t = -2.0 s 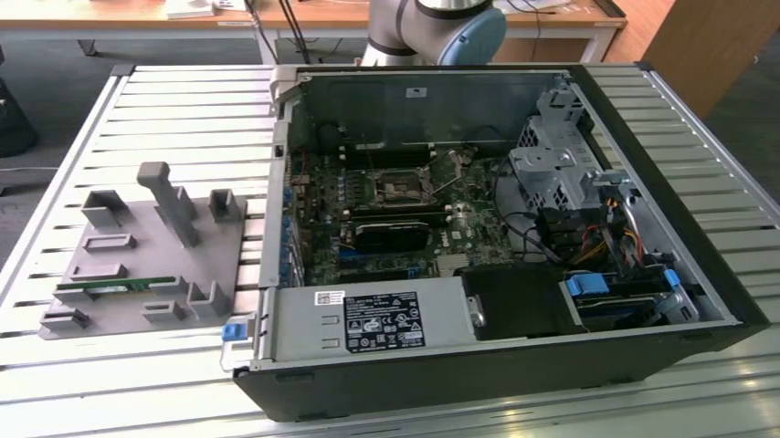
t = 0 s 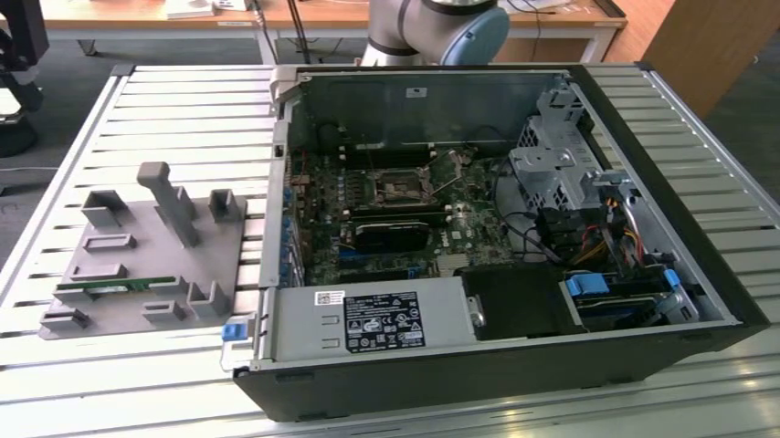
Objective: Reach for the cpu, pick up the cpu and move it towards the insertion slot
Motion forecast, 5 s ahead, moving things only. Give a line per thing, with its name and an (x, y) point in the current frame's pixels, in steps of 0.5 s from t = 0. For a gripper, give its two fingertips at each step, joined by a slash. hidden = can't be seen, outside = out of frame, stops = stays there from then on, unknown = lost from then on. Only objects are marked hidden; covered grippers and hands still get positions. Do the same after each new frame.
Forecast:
silver square CPU: (0, 103) (10, 103) (20, 103) (30, 102) (42, 101) (53, 101) (63, 101) (72, 100) (80, 100) (91, 100) (104, 100)
gripper: (32, 108)/outside (43, 107)/outside (55, 106)/outside (68, 106)/(7, 105) (80, 106)/(20, 105) (90, 106)/(30, 104) (98, 105)/(38, 103) (107, 105)/(47, 103) (116, 105)/(57, 102) (125, 105)/(65, 101) (133, 105)/(74, 102)

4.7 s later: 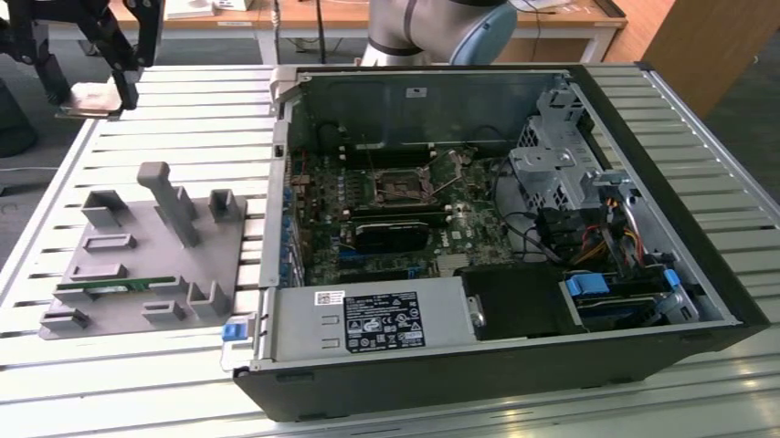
silver square CPU: (93, 100) (112, 100) (132, 99) (155, 98) (177, 96) (199, 94) (220, 94) (236, 94) (254, 94) (271, 94) (287, 94)
gripper: (128, 105)/(68, 101) (141, 104)/(83, 103) (161, 104)/(105, 105) (184, 101)/(130, 102) (205, 95)/(153, 96) (227, 95)/(176, 97) (249, 95)/(199, 98) (264, 95)/(215, 98) (278, 95)/(230, 98) (294, 94)/(246, 99) (309, 94)/(262, 99)

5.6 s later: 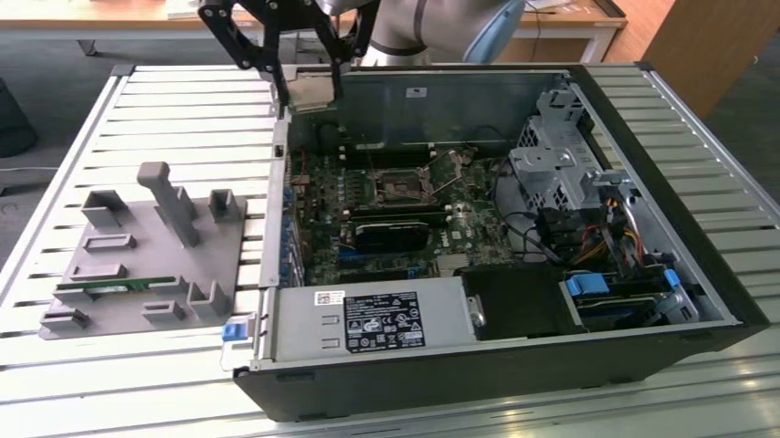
silver square CPU: (312, 94) (326, 97) (339, 100) (351, 102) (354, 100) (357, 97) (368, 94) (381, 92) (395, 91) (406, 91) (416, 91)
gripper: (332, 94)/(286, 99) (349, 97)/(304, 102) (360, 101)/(315, 106) (372, 103)/(328, 107) (375, 101)/(332, 105) (378, 98)/(336, 102) (385, 95)/(344, 99) (397, 93)/(357, 96) (413, 92)/(373, 96) (427, 92)/(388, 96) (435, 93)/(397, 96)

